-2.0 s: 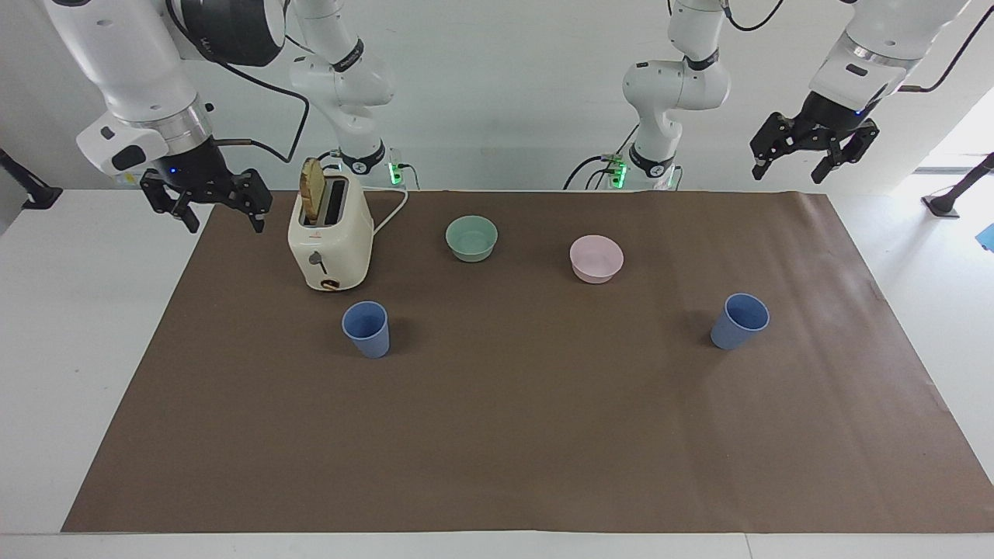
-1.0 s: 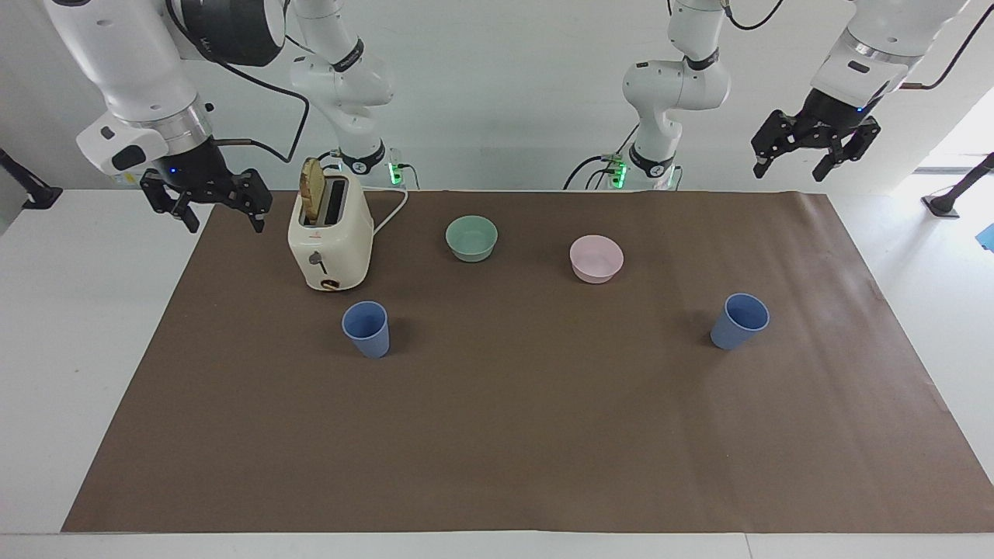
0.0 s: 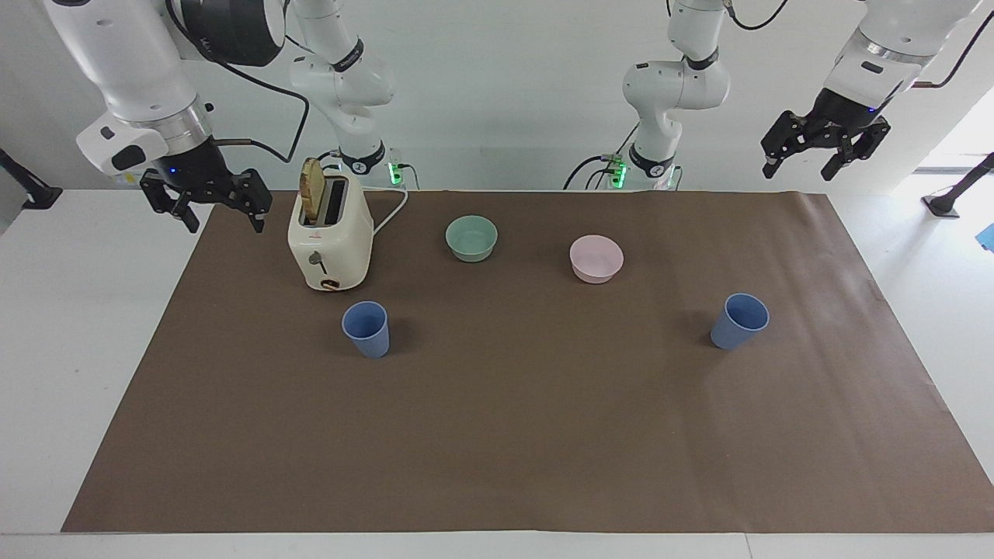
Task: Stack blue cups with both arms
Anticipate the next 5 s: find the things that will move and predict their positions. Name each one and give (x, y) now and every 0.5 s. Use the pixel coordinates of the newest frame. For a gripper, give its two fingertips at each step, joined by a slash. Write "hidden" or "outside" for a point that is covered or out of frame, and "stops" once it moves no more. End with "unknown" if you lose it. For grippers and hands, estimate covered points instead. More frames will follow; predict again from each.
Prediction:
blue cup: (739, 321) (739, 321) (739, 321) (739, 321) (739, 321) (739, 321) (739, 321) (739, 321) (742, 320) (735, 313) (634, 310)
robot's left gripper: (771, 175)/(825, 176) (767, 175)/(822, 176) (767, 196)/(821, 197) (769, 247)/(819, 245) (804, 275)/(852, 270) (787, 305)/(831, 300) (761, 309)/(801, 304) (754, 316)/(786, 313) (765, 318)/(767, 318) (762, 305)/(765, 305) (657, 298)/(659, 298)

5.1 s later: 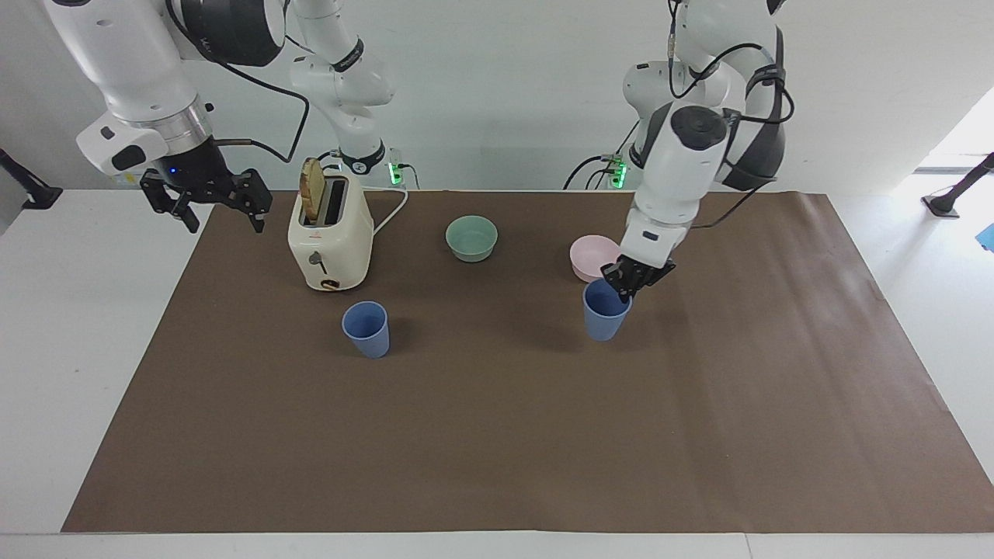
blue cup: (606, 309) (573, 323) (551, 326) stops
robot's left gripper: (626, 301)/(629, 301) (589, 316)/(591, 316) (567, 319)/(569, 318) (564, 323)/(567, 322) (560, 328)/(589, 321) (627, 316)/(672, 306) (694, 277)/(744, 272) (727, 237)/(780, 236) (745, 199)/(800, 199) (752, 184)/(808, 184) (752, 182)/(808, 183)
robot's right gripper: (197, 228)/(258, 229) (197, 228)/(258, 229) (197, 228)/(258, 229) (197, 228)/(258, 229) (197, 228)/(258, 229) (204, 229)/(263, 229) (256, 262)/(308, 258) (303, 297)/(351, 293) (320, 322)/(364, 319) (329, 328)/(362, 325) (352, 328)/(353, 328)

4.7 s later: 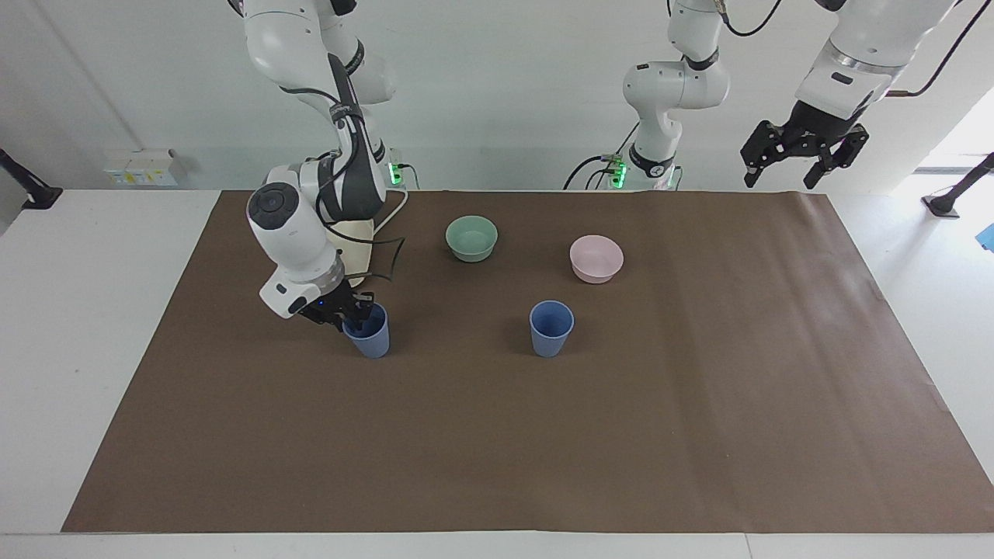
blue cup: (367, 329) (370, 324) (426, 315) (483, 303) (540, 286) (558, 289) (558, 295) (556, 301) (554, 306) (553, 314) (553, 321)
robot's left gripper: (752, 184)/(808, 184) (752, 181)/(808, 182) (753, 180)/(809, 180) (756, 179)/(812, 180) (772, 180)/(826, 178) stops
robot's right gripper: (341, 328)/(360, 327) (351, 324)/(352, 324) (411, 302)/(412, 302) (457, 303)/(459, 303) (518, 278)/(520, 278) (536, 287)/(538, 287) (535, 290)/(537, 290) (535, 297)/(537, 297) (533, 300)/(535, 300) (531, 304)/(533, 304) (515, 302)/(547, 304)

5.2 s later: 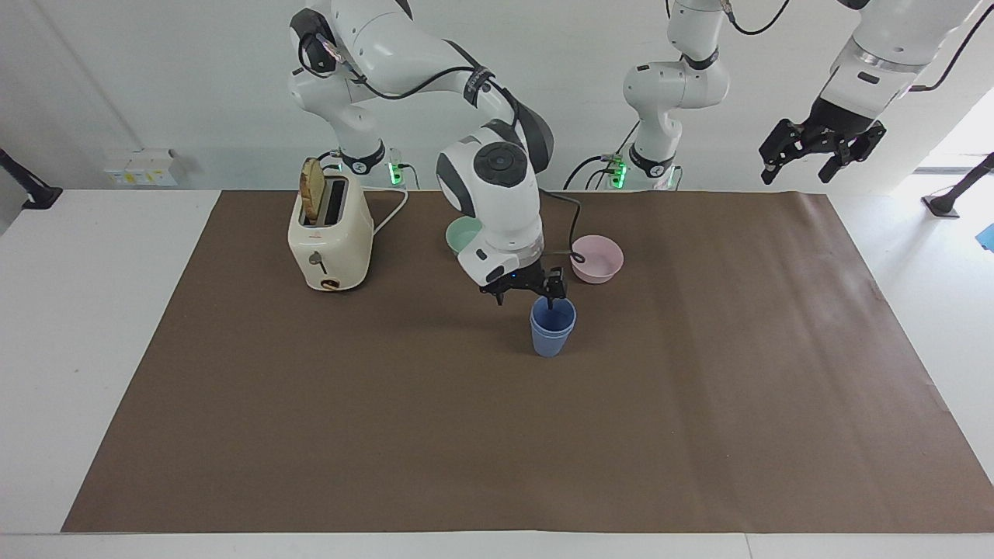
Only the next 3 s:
robot's right gripper: (503, 302)/(547, 306) (425, 308)/(474, 313) (327, 284)/(382, 288) (255, 252)/(315, 251) (219, 240)/(280, 241) (201, 228)/(262, 229) (205, 229)/(266, 229)

